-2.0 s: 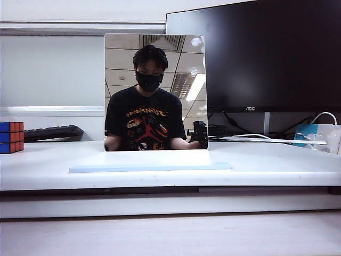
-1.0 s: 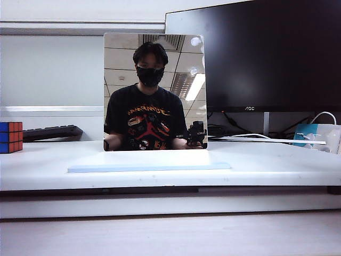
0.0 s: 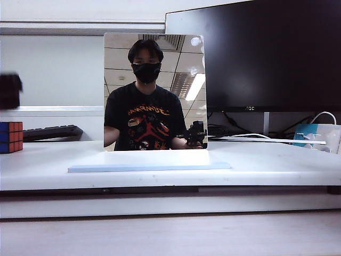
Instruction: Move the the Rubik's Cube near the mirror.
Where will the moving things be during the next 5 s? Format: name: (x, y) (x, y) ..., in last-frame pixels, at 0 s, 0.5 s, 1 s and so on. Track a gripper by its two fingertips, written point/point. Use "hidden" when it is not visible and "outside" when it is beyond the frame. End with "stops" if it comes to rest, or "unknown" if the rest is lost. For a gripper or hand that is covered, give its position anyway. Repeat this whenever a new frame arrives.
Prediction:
Rubik's Cube: (6, 138) (6, 138) (30, 126) (57, 121) (109, 120) (142, 114) (163, 109) (143, 127) (144, 139) (143, 141) (143, 142)
robot's left gripper: outside/(28, 100) outside/(35, 133) (25, 130)/(49, 127) (50, 120)/(73, 113) (118, 115)/(139, 104) (129, 136)/(159, 128) (150, 112)/(181, 103) (137, 129)/(172, 126) (139, 141)/(174, 139) (126, 136)/(175, 133) (123, 62)/(172, 64)

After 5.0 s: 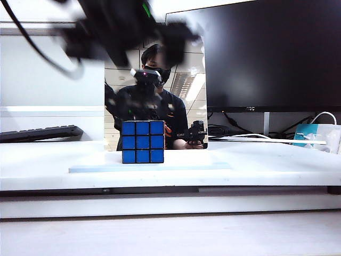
robot's left gripper: (124, 63)/(173, 65) outside outside outside outside outside outside outside stops

